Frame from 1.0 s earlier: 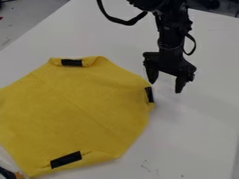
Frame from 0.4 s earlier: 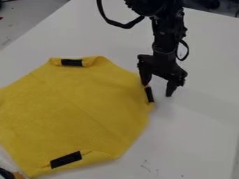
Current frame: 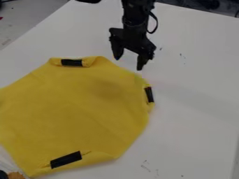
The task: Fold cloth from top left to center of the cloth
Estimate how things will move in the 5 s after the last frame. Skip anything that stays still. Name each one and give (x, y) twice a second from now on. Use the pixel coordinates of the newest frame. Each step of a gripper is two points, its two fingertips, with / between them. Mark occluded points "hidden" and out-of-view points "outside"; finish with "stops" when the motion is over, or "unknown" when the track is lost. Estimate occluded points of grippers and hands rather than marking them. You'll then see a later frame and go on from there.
yellow cloth with black tape: (71, 112) (71, 112) (71, 112) (71, 112) (71, 112) (71, 111) (71, 110) (70, 106) stops
black robot gripper: (117, 60)/(139, 70) (95, 59)/(115, 68) (73, 58)/(91, 66) (69, 55)/(88, 64) (63, 58)/(83, 66) (67, 60)/(81, 66) (70, 62)/(80, 66) (73, 62)/(77, 64) (72, 62)/(81, 64) (69, 59)/(83, 64) (75, 57)/(82, 60)

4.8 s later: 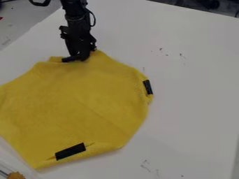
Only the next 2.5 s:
yellow cloth with black tape: (71, 106) (71, 105) (71, 104) (71, 110) (72, 115) (72, 118)
black robot gripper: (74, 57)/(83, 61) (76, 57)/(80, 59) (83, 53)/(87, 54) (89, 65)/(93, 67) (94, 92)/(99, 95) (98, 115)/(105, 117)

